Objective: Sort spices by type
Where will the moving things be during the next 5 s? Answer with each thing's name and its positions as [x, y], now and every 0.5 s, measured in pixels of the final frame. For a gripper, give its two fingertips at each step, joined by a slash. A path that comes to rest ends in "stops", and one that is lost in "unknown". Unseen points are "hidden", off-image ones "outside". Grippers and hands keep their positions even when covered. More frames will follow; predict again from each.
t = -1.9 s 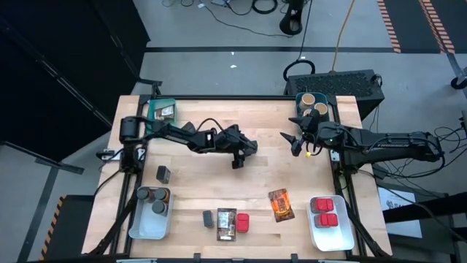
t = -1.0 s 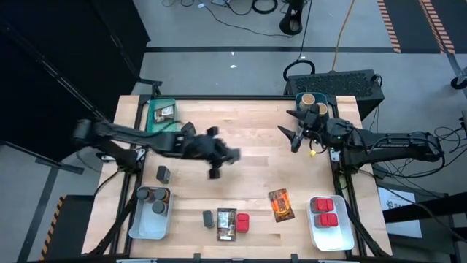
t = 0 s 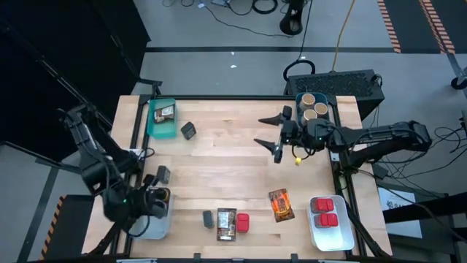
square spice jar with dark lid: [158, 209] [148, 220] [154, 221] [156, 220] [158, 218] [158, 215] [158, 215] hidden hidden [158, 215] [158, 215]
robot's left gripper: [158, 208]/[154, 215] [150, 218]/[145, 225] [155, 219]/[152, 226] [159, 218]/[157, 225] [157, 214]/[155, 224] [155, 211]/[153, 222] [150, 217]/[147, 229] [169, 201]/[169, 213] [183, 167]/[184, 178] [189, 180]/[188, 191] [191, 175]/[190, 187]
robot's right gripper: [254, 138]/[259, 121] [248, 143]/[252, 126] [247, 144]/[251, 127] [247, 147]/[250, 129] [247, 147]/[250, 129] [247, 146]/[250, 129] [247, 147]/[250, 129] [245, 141]/[251, 124] [253, 141]/[259, 125] [258, 154]/[263, 139] [268, 175]/[275, 163]

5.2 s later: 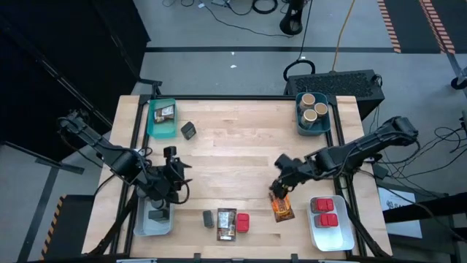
orange spice packet: [281, 205] [281, 205] [281, 205] [282, 204] [267, 180] [240, 181] [233, 186] [234, 186] [234, 183] stops
robot's left gripper: [192, 168]/[192, 179] [193, 153]/[195, 164] [188, 151]/[190, 162] [189, 152]/[192, 163] [190, 153]/[193, 164] [202, 170]/[201, 182] [217, 170]/[216, 182] [222, 173]/[219, 186] [226, 169]/[221, 186] [228, 171]/[223, 188] [233, 169]/[228, 186]
robot's right gripper: [269, 187]/[278, 178] [277, 202]/[288, 192] [275, 220]/[285, 209] [280, 213]/[282, 211] [272, 191]/[272, 190] [247, 189]/[247, 189] [240, 194]/[240, 194] [241, 192]/[241, 192] [241, 189]/[241, 189] stops

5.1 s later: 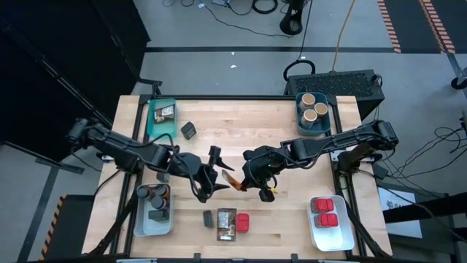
orange spice packet: [233, 181] [232, 179] [231, 176] [217, 153] [204, 129] hidden hidden hidden hidden [165, 119] [165, 120]
robot's left gripper: [234, 171]/[229, 187] [232, 178]/[231, 180] [230, 171]/[229, 173] [221, 157]/[221, 159] [203, 127]/[204, 129] [171, 107]/[172, 108] [159, 110]/[160, 112] [158, 109]/[159, 111] [158, 105]/[159, 107] stops
robot's right gripper: [241, 187]/[241, 187] [241, 187]/[241, 187] [241, 183]/[240, 178] [247, 173]/[246, 164] [254, 165]/[254, 155] [252, 162]/[253, 152] stops

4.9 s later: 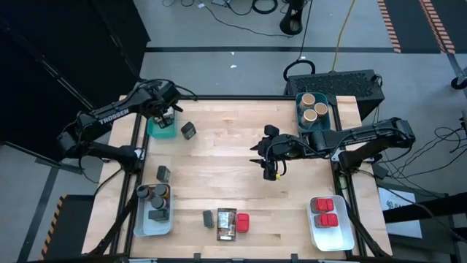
robot's left gripper: [158, 105]/[159, 107] [157, 107]/[160, 113] [163, 118]/[167, 124] [186, 125]/[189, 132] [190, 123]/[194, 129] [184, 122]/[188, 128] [179, 121]/[186, 131] [179, 120]/[188, 131] [182, 121]/[191, 132] [184, 124]/[192, 134] [187, 128]/[190, 133]
robot's right gripper: [250, 159]/[250, 150] [250, 159]/[250, 150] [248, 160]/[249, 151] [259, 164]/[261, 155] [262, 166]/[264, 156] [262, 164]/[264, 154] [262, 158]/[264, 149] stops

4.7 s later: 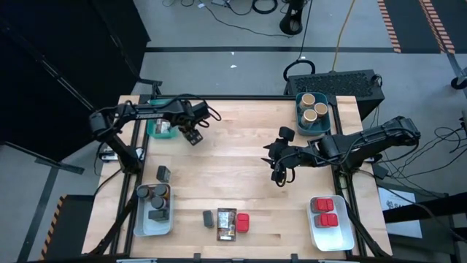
square green herb jar with dark lid: [188, 128] [192, 137] [195, 155] [194, 182] [182, 203] [157, 218] stops
robot's left gripper: [185, 125]/[192, 135] [189, 132]/[192, 137] [189, 148]/[190, 154] [193, 179]/[193, 185] [175, 199]/[175, 206] [148, 215]/[148, 222] [153, 221]/[152, 228] [155, 219]/[154, 227] [155, 218]/[154, 225] [153, 219]/[152, 226] [151, 217]/[150, 224]

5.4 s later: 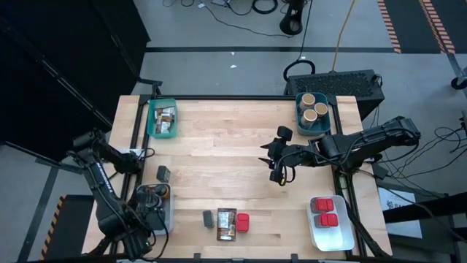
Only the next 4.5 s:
robot's left gripper: [152, 219]/[151, 226] [149, 219]/[148, 227] [147, 224]/[147, 232] [148, 222]/[147, 229] [149, 222]/[149, 229] [151, 221]/[151, 228] [153, 222]/[152, 228] [151, 219]/[150, 232] [150, 222]/[150, 235] [179, 194]/[179, 206]

